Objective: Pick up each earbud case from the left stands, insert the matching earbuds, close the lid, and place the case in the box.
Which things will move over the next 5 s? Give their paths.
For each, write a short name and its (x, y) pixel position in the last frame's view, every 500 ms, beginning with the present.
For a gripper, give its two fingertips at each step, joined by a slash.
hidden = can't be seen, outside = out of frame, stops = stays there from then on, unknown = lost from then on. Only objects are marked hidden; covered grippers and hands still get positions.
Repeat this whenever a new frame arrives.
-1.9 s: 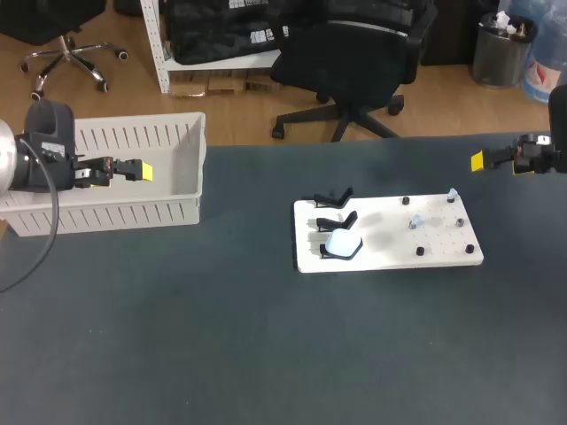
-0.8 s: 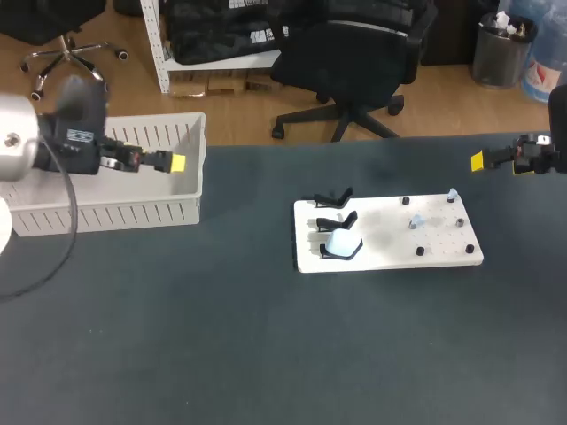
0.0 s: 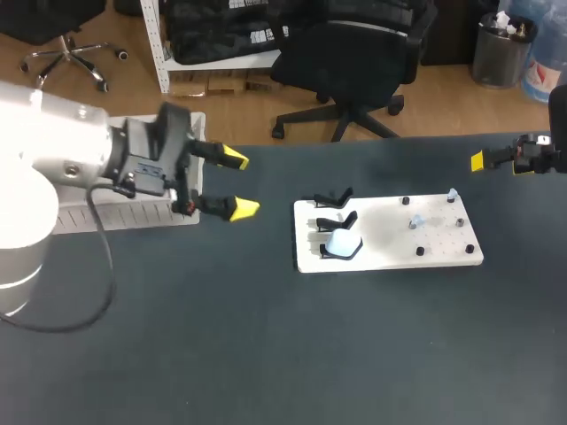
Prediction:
robot's left gripper: (245, 164)/(254, 206) (281, 206)/(276, 247) (297, 215)/(295, 258) (305, 228)/(304, 264) (316, 232)/(317, 251) (320, 230)/(321, 248) (325, 233)/(326, 251) (332, 237)/(332, 253) (339, 238)/(340, 253) stops

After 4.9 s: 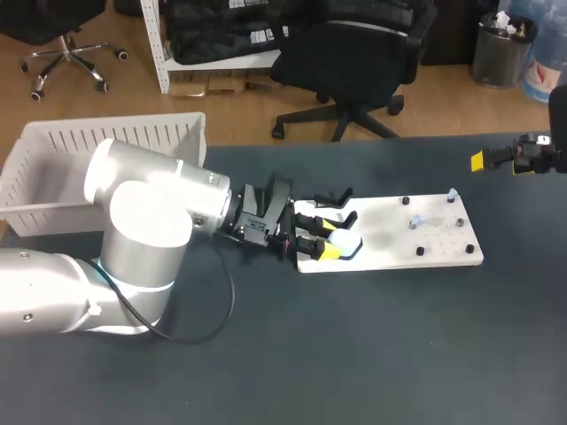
light blue earbud case: (343, 243) (343, 242) (341, 241) (335, 197) (327, 182) (327, 181) (335, 186) (342, 195) (346, 201) (348, 206) (349, 207)
robot's left gripper: (339, 236)/(340, 251) (342, 238)/(342, 251) (341, 240)/(341, 249) (335, 199)/(334, 209) (328, 179)/(328, 190) (328, 179)/(328, 190) (336, 184)/(336, 196) (344, 192)/(344, 204) (349, 200)/(349, 212) (351, 204)/(350, 216) (352, 205)/(352, 217)
robot's right gripper: (476, 166)/(515, 169) (476, 166)/(515, 169) (476, 166)/(515, 169) (476, 166)/(515, 169) (476, 166)/(515, 169) (476, 166)/(515, 169) (466, 178)/(504, 180) (445, 211)/(480, 206) (411, 223)/(445, 216) (381, 230)/(419, 218) (363, 230)/(404, 216)

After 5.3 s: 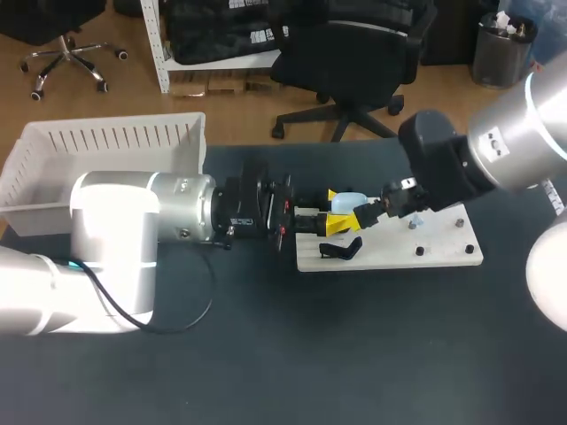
robot's right gripper: (355, 226)/(398, 213) (357, 219)/(401, 209) (359, 217)/(403, 207) (363, 197)/(407, 190) (431, 187)/(478, 171) (440, 199)/(487, 179) (439, 203)/(473, 189) (448, 199)/(468, 192) stops

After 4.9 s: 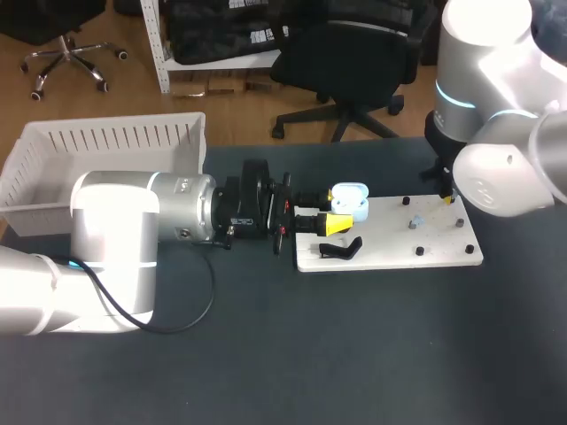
light blue earbud: (454, 194) (455, 193) (455, 191) (450, 187) (426, 191) (390, 195) (371, 194) (359, 212) (353, 197) (356, 182) (361, 185)
robot's right gripper: (451, 200)/(467, 194) (453, 199)/(462, 195) (453, 194)/(461, 191) (451, 189)/(460, 186) (427, 192)/(438, 188) (381, 200)/(392, 195) (371, 202)/(383, 199) (357, 215)/(369, 214) (352, 199)/(364, 199) (356, 185)/(366, 189) (362, 189)/(372, 193)

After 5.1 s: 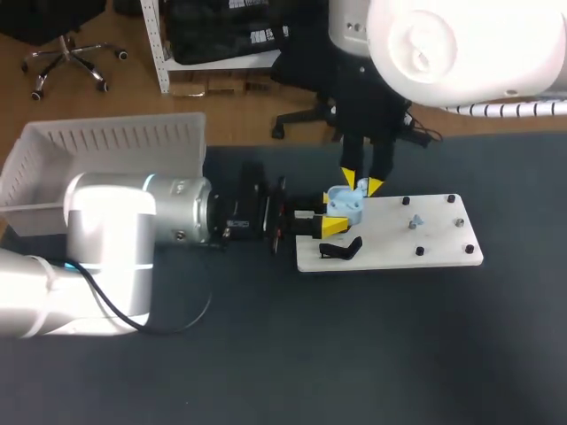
light blue earbud: (362, 186) (359, 191) (356, 197) (353, 199) (350, 199) (347, 199) (350, 197) (352, 200) (351, 204) stops
robot's right gripper: (362, 189)/(372, 193) (362, 200)/(373, 204) (355, 201)/(366, 204) (354, 203)/(364, 206) (350, 202)/(359, 206) (349, 202)/(358, 206) (353, 200)/(361, 205) (355, 201)/(363, 206) (354, 205)/(362, 210) stops

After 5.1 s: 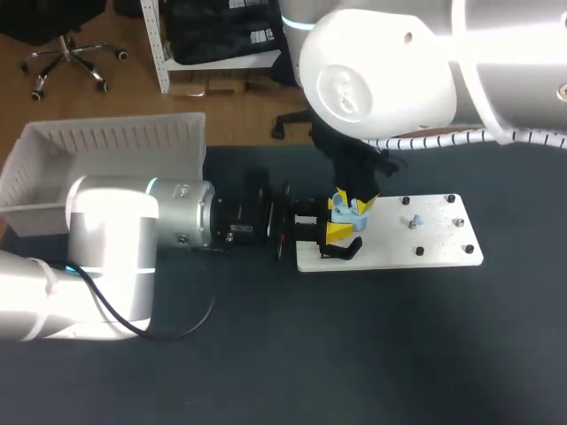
robot's right gripper: (357, 208)/(365, 212) (354, 209)/(366, 216) (369, 202)/(396, 213) (404, 195)/(436, 204) (425, 199)/(458, 206) (419, 217)/(445, 221) (416, 220)/(441, 224) (412, 222)/(435, 225) (413, 224)/(432, 227) stops

